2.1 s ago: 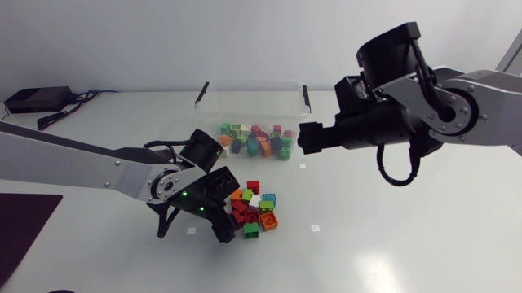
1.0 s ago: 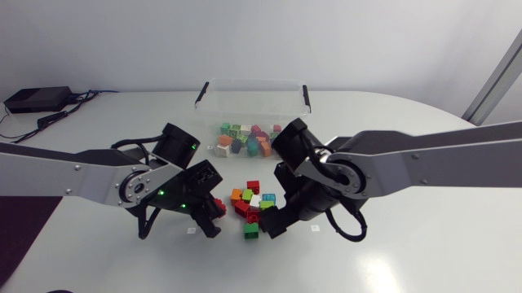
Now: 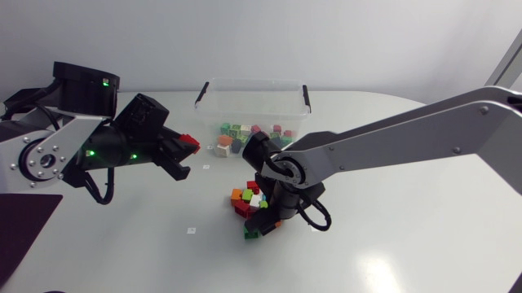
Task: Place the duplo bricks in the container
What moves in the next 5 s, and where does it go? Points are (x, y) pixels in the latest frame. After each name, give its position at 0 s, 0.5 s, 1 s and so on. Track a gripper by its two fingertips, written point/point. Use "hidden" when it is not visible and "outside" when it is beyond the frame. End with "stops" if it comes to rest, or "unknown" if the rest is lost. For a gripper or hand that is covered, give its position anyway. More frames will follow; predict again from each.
red duplo brick: (189, 144) (195, 110) (211, 94) (224, 83) (237, 98) (253, 129) (256, 135) stops
orange duplo brick: (273, 221) hidden hidden hidden hidden (288, 90) (280, 96) (275, 144) stops
robot's left gripper: (188, 143)/(197, 151) (191, 109)/(201, 116) (210, 93)/(220, 97) (222, 82)/(231, 85) (218, 88)/(241, 96) (204, 95)/(230, 114) (213, 142)/(227, 170) (224, 166)/(226, 198) (230, 182)/(225, 212) (237, 182)/(233, 210) (236, 193)/(233, 212)
robot's right gripper: (267, 231)/(287, 219) (275, 225)/(285, 219) (291, 198)/(302, 194) (295, 148)/(307, 145) (286, 111)/(298, 110) (276, 97)/(287, 96) (268, 94)/(278, 94) (260, 90)/(286, 89) (274, 99)/(305, 97) (280, 150)/(311, 145) (268, 177)/(299, 168)

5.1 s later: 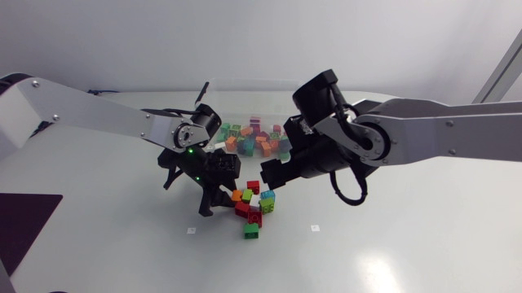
orange duplo brick: (237, 196) (232, 201) (220, 180) (208, 158) (198, 126) (202, 102) (216, 89) (226, 86) (224, 121) (223, 135) (223, 135)
lime green duplo brick: (267, 205) (267, 205) (268, 205) (269, 205) (270, 205) (280, 191) (295, 169) (306, 143) (296, 107) (289, 87) (279, 83)
robot's left gripper: (236, 195)/(233, 211) (231, 200)/(229, 211) (213, 176)/(213, 187) (202, 154)/(204, 166) (193, 123)/(198, 134) (196, 89)/(203, 98) (215, 82)/(223, 87) (219, 82)/(235, 89) (198, 76)/(226, 93) (204, 127)/(222, 155) (222, 164)/(229, 198)
robot's right gripper: (265, 182)/(295, 172) (268, 211)/(297, 197) (261, 211)/(289, 198) (262, 212)/(288, 199) (265, 211)/(282, 202) (271, 210)/(281, 205) (294, 184)/(306, 181) (301, 144)/(314, 141) (292, 104)/(304, 104) (283, 91)/(294, 91) (273, 82)/(284, 82)

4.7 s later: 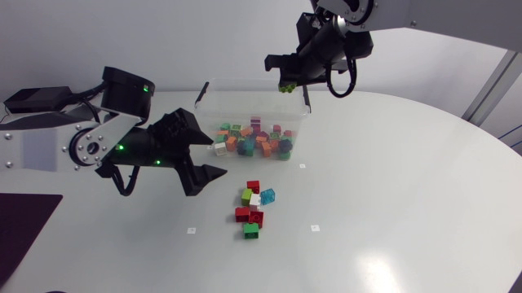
lime green duplo brick: (286, 85) (275, 81) (276, 111) (277, 133) hidden hidden (277, 133) hidden hidden hidden hidden
red duplo brick: (242, 215) (242, 215) (242, 215) (242, 215) (240, 215) (231, 216) (221, 218) (202, 195) (195, 151) (192, 107) (204, 86)
robot's left gripper: (213, 145)/(227, 177) (227, 179)/(232, 214) (232, 201)/(232, 237) (238, 197)/(238, 229) (241, 208)/(241, 231) (239, 219)/(239, 227) (226, 219)/(227, 227) (202, 192)/(204, 200) (197, 157)/(200, 165) (184, 95)/(190, 100) (205, 88)/(211, 92)
robot's right gripper: (280, 88)/(292, 89) (267, 82)/(282, 83) (265, 76)/(296, 78) (272, 99)/(308, 98) (279, 151)/(314, 145) (279, 180)/(313, 172) (272, 203)/(302, 191) (262, 201)/(289, 187) (262, 202)/(286, 188) (260, 206)/(277, 195) (269, 206)/(278, 200)

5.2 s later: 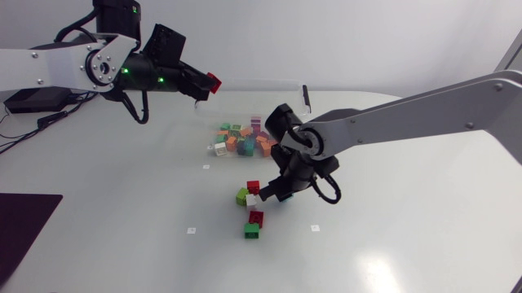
red duplo brick: (212, 83) (227, 82) (230, 123) (231, 140) stops
translucent blue duplo brick: (284, 195) (294, 160) (290, 120) (281, 96) (275, 87) (274, 120) hidden hidden (274, 143) (274, 143) hidden
lime green duplo brick: (242, 196) (242, 196) (242, 196) (242, 196) (242, 196) (242, 196) (242, 196) (242, 196) (242, 196) (234, 194) (213, 162)
robot's left gripper: (211, 82)/(217, 86) (225, 82)/(231, 85) (216, 85)/(238, 99) (212, 120)/(229, 145) (225, 153)/(233, 184) (231, 173)/(234, 204) (240, 183)/(238, 214) (244, 190)/(239, 219) (248, 191)/(242, 214) (237, 198)/(234, 209) (215, 161)/(215, 172)
robot's right gripper: (282, 200)/(291, 195) (290, 164)/(300, 161) (284, 116)/(296, 114) (274, 98)/(285, 97) (268, 89)/(279, 88) (258, 89)/(286, 86) (258, 103)/(289, 97) (265, 133)/(297, 125) (266, 176)/(298, 165) (259, 191)/(291, 182) (248, 190)/(277, 181)

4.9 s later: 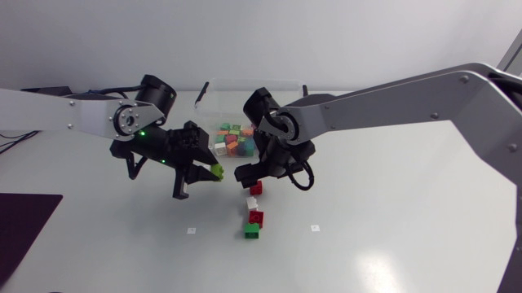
lime green duplo brick: (216, 172) (201, 122) (192, 80) (210, 77) (227, 105) (238, 133) stops
red duplo brick: (255, 188) (255, 188) (254, 188) (265, 183) (281, 162) (291, 131) (283, 99) (270, 97) (264, 109) hidden hidden
robot's left gripper: (219, 171)/(218, 182) (201, 119)/(206, 128) (190, 75)/(198, 82) (211, 78)/(219, 83) (228, 80)/(237, 86) (215, 82)/(238, 99) (223, 145)/(237, 175) (230, 166)/(241, 199) (234, 177)/(244, 209) (238, 181)/(247, 214) (240, 190)/(248, 222)
robot's right gripper: (249, 189)/(279, 180) (241, 194)/(268, 186) (247, 193)/(262, 189) (260, 191)/(270, 188) (278, 168)/(289, 167) (288, 134)/(300, 134) (277, 95)/(290, 96) (265, 95)/(277, 97) (259, 91)/(285, 92) (272, 89)/(308, 90) (274, 133)/(311, 130)

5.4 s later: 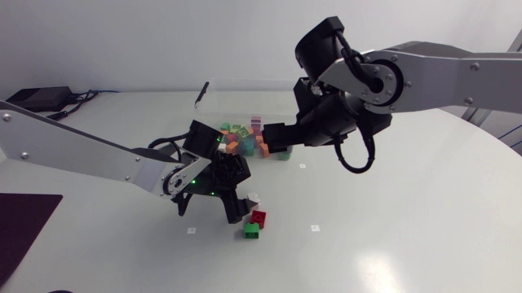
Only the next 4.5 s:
red duplo brick: (258, 219) (258, 219) (258, 219) (258, 219) (260, 218) (270, 214) (283, 190) (291, 162) (294, 129) (286, 105)
white duplo brick: (253, 201) (251, 196) (249, 192) (249, 192) hidden (249, 192) (249, 192) (249, 192) (248, 195) (238, 189)
robot's left gripper: (247, 179)/(256, 209) (247, 188)/(253, 207) (225, 190)/(229, 200) (206, 175)/(212, 188) (195, 165)/(203, 180) (195, 167)/(202, 181) (226, 176)/(229, 199) (243, 181)/(241, 208) (251, 191)/(248, 209) (238, 194)/(236, 204)
robot's right gripper: (270, 152)/(306, 148) (268, 174)/(304, 168) (259, 213)/(294, 203) (248, 221)/(282, 213) (249, 223)/(280, 218) (262, 220)/(277, 218) (279, 194)/(291, 194) (285, 165)/(298, 166) (287, 139)/(299, 140) (277, 104)/(288, 106)

